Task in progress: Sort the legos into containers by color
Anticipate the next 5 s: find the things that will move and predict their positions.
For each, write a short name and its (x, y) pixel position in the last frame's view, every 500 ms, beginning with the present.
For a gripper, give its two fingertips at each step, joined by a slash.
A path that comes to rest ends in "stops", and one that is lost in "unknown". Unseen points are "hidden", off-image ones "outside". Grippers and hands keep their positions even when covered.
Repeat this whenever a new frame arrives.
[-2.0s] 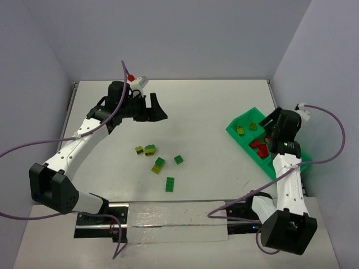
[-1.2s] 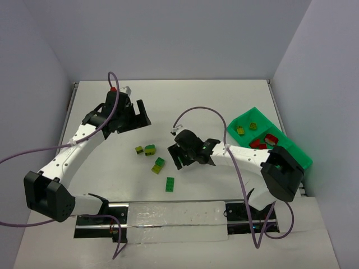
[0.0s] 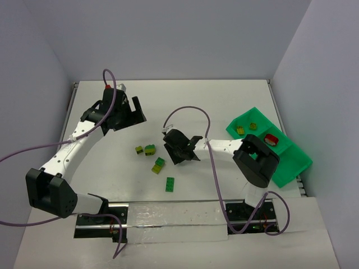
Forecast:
robot's left gripper: (128, 125)/(145, 119) (127, 124)/(145, 118) (127, 123)/(145, 118) (128, 123)/(146, 118) (128, 119)/(146, 115) (128, 119)/(146, 115) (128, 119)/(146, 115) (126, 120)/(144, 115) (137, 144)/(155, 142) (158, 180)/(174, 182) (172, 183)/(178, 183)
robot's right gripper: (174, 160)/(179, 156) (224, 134)/(230, 136) (264, 144)/(269, 149) (281, 152)/(285, 159) (292, 160)/(294, 167) (296, 160)/(300, 176) (283, 142)/(291, 156) (202, 138)/(216, 138) (175, 163)/(190, 158) (209, 149)/(225, 153) (210, 148)/(226, 152)

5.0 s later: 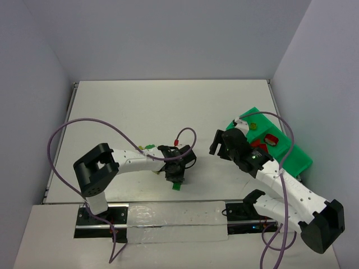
long green lego brick: (177, 183) (203, 165) (214, 158) (214, 158) (214, 158) (216, 156) (220, 151) hidden hidden hidden hidden
robot's left gripper: (176, 182)/(180, 182) (203, 162)/(207, 163) (204, 154)/(219, 158) (184, 135)/(202, 136) (140, 120)/(159, 116) (140, 124)/(158, 120) (139, 123)/(158, 120) (136, 118)/(156, 116) (137, 121)/(156, 119) (137, 122)/(156, 119) (134, 134)/(153, 132)
robot's right gripper: (211, 147)/(227, 151) (237, 130)/(254, 137) (243, 134)/(260, 142) (232, 143)/(248, 149) (212, 152)/(227, 157) (209, 155)/(218, 157) (226, 142)/(231, 145) (278, 144)/(282, 149) (294, 158)/(297, 164) (291, 155)/(297, 171) (254, 129)/(268, 139)

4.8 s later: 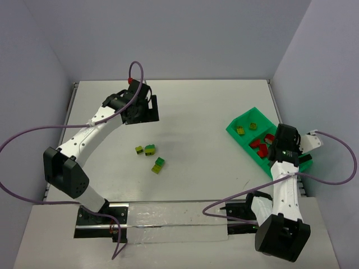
small green lego brick: (160, 162) (160, 162) (160, 162) (160, 162) hidden hidden hidden hidden (189, 143) stops
long lime lego brick: (158, 168) (158, 168) (158, 168) (158, 168) (158, 168) (158, 167) (158, 166) (169, 155) (181, 147) (185, 147) (185, 149)
robot's left gripper: (137, 122)/(156, 120) (132, 146)/(150, 142) (135, 153)/(151, 149) (125, 140)/(142, 133) (122, 139)/(139, 132) (122, 139)/(139, 132) (122, 139)/(139, 132) (120, 139)/(138, 132) (142, 136)/(158, 136) (168, 146)/(180, 153) (174, 146)/(185, 153)
robot's right gripper: (285, 145)/(293, 161) (208, 137)/(225, 137) (181, 153)/(195, 145) (155, 167)/(164, 153) (155, 167)/(163, 157) (156, 163)/(163, 156) (158, 163)/(163, 158) (163, 160)/(167, 156) (186, 141)/(190, 140) (186, 145)/(189, 146) (185, 145)/(188, 146)

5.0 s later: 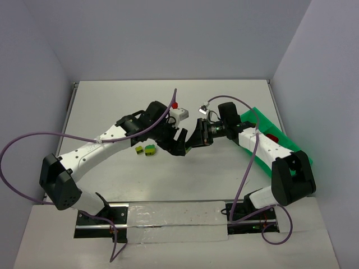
small green lego brick: (189, 146) (189, 146) (202, 137) hidden hidden hidden hidden hidden hidden hidden hidden
long lime lego brick: (185, 149) (185, 149) (182, 150) (179, 146) (177, 143) (178, 139) (181, 139) (184, 143) (185, 146) stops
robot's left gripper: (174, 146)/(185, 154) (179, 146)/(185, 151) (179, 146)/(183, 149) (176, 144)/(181, 147) (174, 139)/(179, 142) (174, 138)/(179, 141) (177, 136)/(182, 139) (181, 140)/(185, 144) (180, 141)/(183, 145) stops
robot's right gripper: (185, 145)/(188, 146) (185, 145)/(188, 146) (196, 137)/(198, 138) (257, 132)/(263, 136) (290, 151)/(294, 158) (292, 153)/(298, 166) (270, 136)/(279, 146) (200, 134)/(209, 126) (196, 149)/(200, 136) (187, 155)/(187, 142) (181, 154)/(180, 146)

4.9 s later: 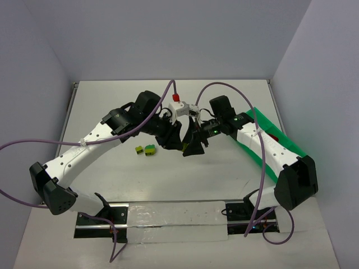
long lime lego brick: (185, 147) hidden (199, 129) hidden hidden (248, 129) hidden hidden hidden hidden hidden
small lime lego brick: (139, 150) (139, 150) (139, 150) (139, 150) (139, 150) (139, 150) (139, 150) (139, 150) (138, 150) (159, 142) (184, 137)
robot's left gripper: (180, 143)/(183, 148) (176, 139)/(182, 147) (168, 130)/(181, 143) (147, 122)/(164, 127) (149, 127)/(166, 129) (147, 128)/(165, 128) (135, 139)/(151, 137) (131, 147)/(143, 142) (134, 152)/(140, 149) (144, 135)/(150, 133) (182, 141)/(188, 141)
robot's right gripper: (182, 154)/(181, 144) (181, 154)/(179, 149) (183, 148)/(184, 143) (229, 126)/(235, 128) (252, 124)/(258, 127) (246, 116)/(259, 124) (211, 120)/(226, 122) (210, 127)/(225, 128) (209, 127)/(224, 129) (210, 127)/(225, 129) (222, 127)/(239, 130)

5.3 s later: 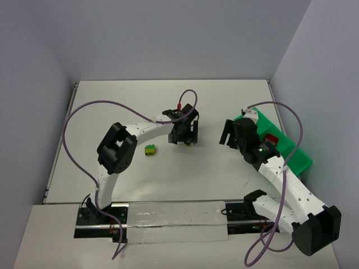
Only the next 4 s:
small lime lego brick: (188, 142) (188, 142) (188, 142) (188, 142) (188, 142) (192, 139) hidden hidden (248, 127)
robot's left gripper: (177, 143)/(194, 143) (138, 111)/(154, 104) (130, 126)/(147, 119) (130, 126)/(146, 119) (130, 126)/(146, 119) (130, 126)/(147, 119) (131, 126)/(147, 120) (130, 128)/(147, 122) (128, 135)/(145, 130)
robot's right gripper: (222, 136)/(238, 140) (196, 145)/(212, 143) (183, 146)/(198, 139) (185, 148)/(194, 143) (183, 145)/(193, 141) (186, 141)/(191, 139) (233, 116)/(239, 119) (251, 117)/(257, 120) (246, 109)/(258, 116)

